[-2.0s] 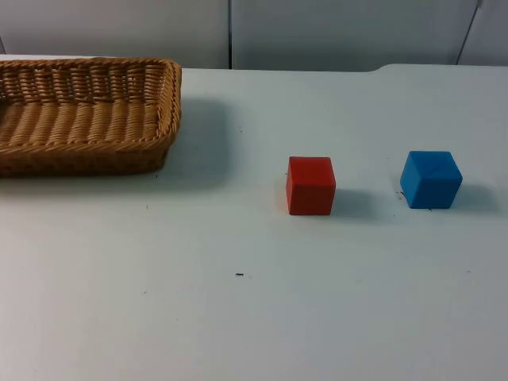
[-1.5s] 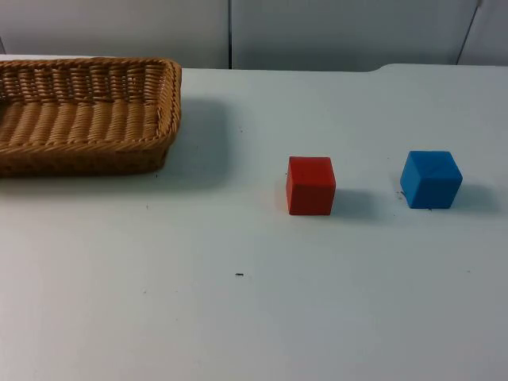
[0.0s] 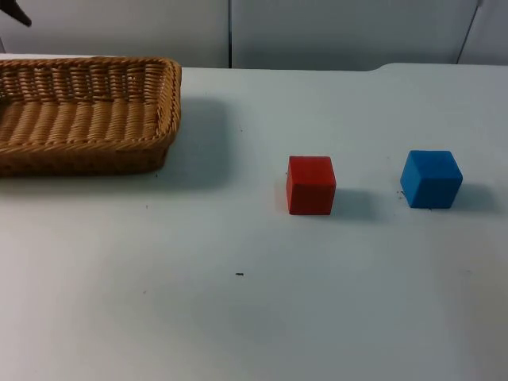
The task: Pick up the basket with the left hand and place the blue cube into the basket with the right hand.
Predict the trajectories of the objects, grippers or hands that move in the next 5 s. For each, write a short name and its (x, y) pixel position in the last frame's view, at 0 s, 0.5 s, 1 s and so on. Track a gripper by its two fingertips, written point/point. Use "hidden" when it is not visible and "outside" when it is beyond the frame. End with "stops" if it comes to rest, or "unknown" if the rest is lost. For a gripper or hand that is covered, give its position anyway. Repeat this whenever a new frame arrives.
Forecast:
brown wicker basket: (76, 116) (76, 116) (80, 114) (96, 101) (130, 58) (136, 114) (136, 178) (142, 175) (148, 188) (151, 186) (152, 187)
blue cube: (431, 179) (431, 179) (431, 179) (431, 179) (431, 179) (431, 179) (431, 179) (431, 179) (431, 179) (431, 177) (432, 164)
robot's left gripper: outside/(22, 42) (27, 159)/(60, 93) (43, 188)/(61, 135) (50, 149)/(51, 142) (58, 67)/(63, 59) (58, 142)/(66, 137) (53, 167)/(62, 164) (64, 161)/(72, 158) (70, 178)/(78, 174) (73, 177)/(81, 173) (74, 178)/(82, 174)
robot's right gripper: outside outside outside outside outside (442, 33)/outside (426, 100)/(497, 107) (411, 144)/(479, 150) (402, 165)/(468, 172) (405, 186)/(448, 193) (408, 175)/(443, 179)

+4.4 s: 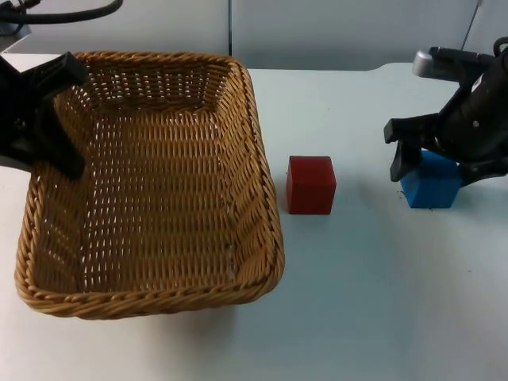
brown wicker basket: (151, 186) (152, 187) (156, 186) (161, 186) (163, 184) (164, 182) (164, 181) (164, 180) (166, 179) (169, 178) (167, 175)
blue cube: (431, 179) (432, 166) (464, 66) (385, 8) (301, 1) (245, 25) (219, 81) (193, 138) (191, 154) (195, 160) (195, 159)
robot's left gripper: (73, 177)/(80, 173) (74, 178)/(82, 173) (77, 178)/(84, 174) (80, 179)/(88, 174) (81, 177)/(89, 173) (82, 175)/(90, 170) (82, 174)/(90, 170) (82, 174)/(90, 170) (82, 173)/(89, 169) (83, 170)/(90, 166) (87, 180)/(95, 176)
robot's right gripper: (401, 183)/(454, 190) (408, 181)/(443, 186) (434, 94)/(472, 97) outside outside (204, 51)/(246, 45) (179, 118)/(218, 108) (156, 151)/(194, 140) (167, 177)/(201, 162) (149, 174)/(212, 145) (150, 13)/outside

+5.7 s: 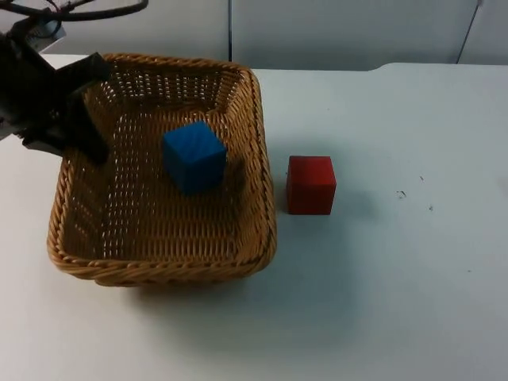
brown wicker basket: (164, 171) (153, 183) (142, 194) (136, 202) stops
blue cube: (194, 157) (184, 168) (174, 179) (168, 185) stops
robot's left gripper: (100, 161)/(106, 158) (74, 180)/(81, 177) (78, 197)/(85, 194) (68, 197)/(91, 188) (49, 162)/(84, 151) outside/(34, 50) outside outside outside outside outside
robot's right gripper: outside outside outside outside outside outside outside outside (351, 59)/(425, 11) (459, 73)/outside outside

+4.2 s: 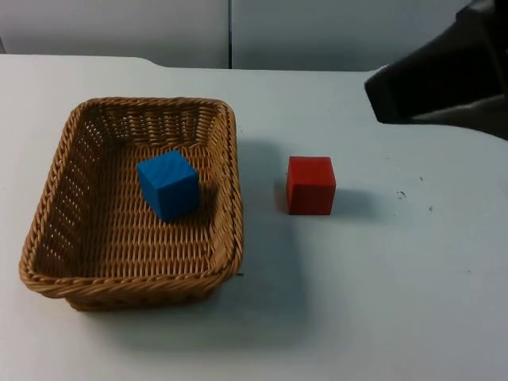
robot's right gripper: (395, 82)/(466, 29) outside outside outside outside outside outside outside outside outside outside

